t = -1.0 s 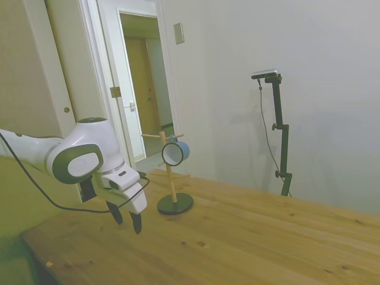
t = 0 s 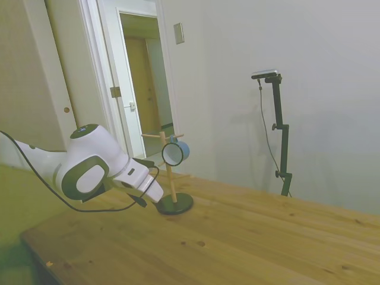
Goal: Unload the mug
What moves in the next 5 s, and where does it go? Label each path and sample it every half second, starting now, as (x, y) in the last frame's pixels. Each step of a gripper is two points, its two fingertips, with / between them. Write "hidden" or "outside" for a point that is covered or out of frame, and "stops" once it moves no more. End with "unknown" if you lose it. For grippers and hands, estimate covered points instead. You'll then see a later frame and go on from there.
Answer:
blue mug: (176, 153) (176, 153) (176, 153) (176, 153) (176, 153) (176, 153) (175, 153) (177, 151) (179, 149) (165, 181) (150, 213)
gripper: (163, 211)/(146, 205) (175, 186)/(157, 180) (187, 168)/(170, 163) (194, 157)/(177, 155) (193, 155)/(178, 153) (191, 155)/(179, 154) (186, 155)/(182, 154) (183, 153)/(183, 153) (189, 149)/(189, 149) (179, 170)/(179, 170) (161, 215)/(161, 215)

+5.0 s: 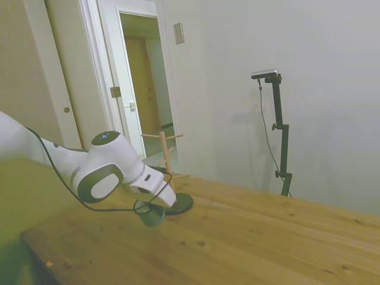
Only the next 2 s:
blue mug: (150, 213) (148, 233) (154, 231) stops
gripper: (161, 215)/(161, 215) (158, 235)/(158, 235) (164, 235)/(164, 235) (167, 238)/(162, 236) (168, 224)/(155, 219)

